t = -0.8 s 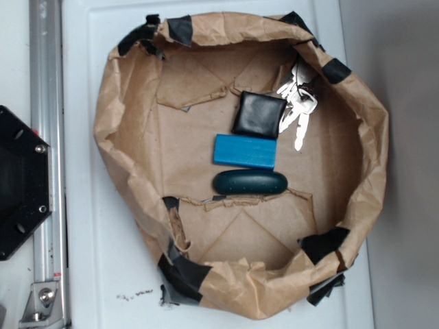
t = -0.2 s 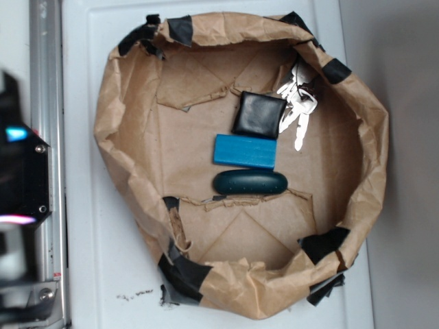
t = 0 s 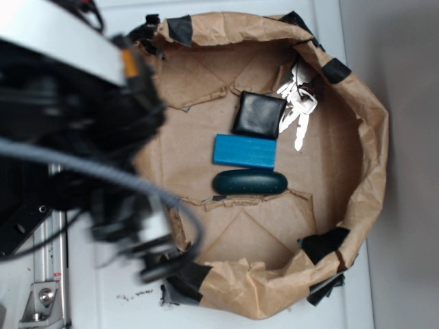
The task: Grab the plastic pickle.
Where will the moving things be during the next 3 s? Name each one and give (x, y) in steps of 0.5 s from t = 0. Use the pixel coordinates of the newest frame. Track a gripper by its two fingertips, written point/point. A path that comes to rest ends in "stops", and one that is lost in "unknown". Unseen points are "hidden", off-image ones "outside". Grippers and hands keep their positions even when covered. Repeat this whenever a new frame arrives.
dark green plastic pickle: (250, 182) hidden hidden hidden (285, 180) (294, 178) (278, 168)
blue rectangular block: (245, 151) (245, 151) (253, 151) (274, 150) (295, 149) (297, 148) (287, 151)
black leather pouch: (259, 115) (259, 115) (261, 115) (264, 113) (268, 112) stops
robot gripper: (99, 110)/(72, 175) (175, 116)/(153, 173) (229, 127)/(213, 176) (249, 145)/(240, 186) (269, 163)/(266, 197) (277, 166)/(278, 193) (258, 157)/(261, 185)

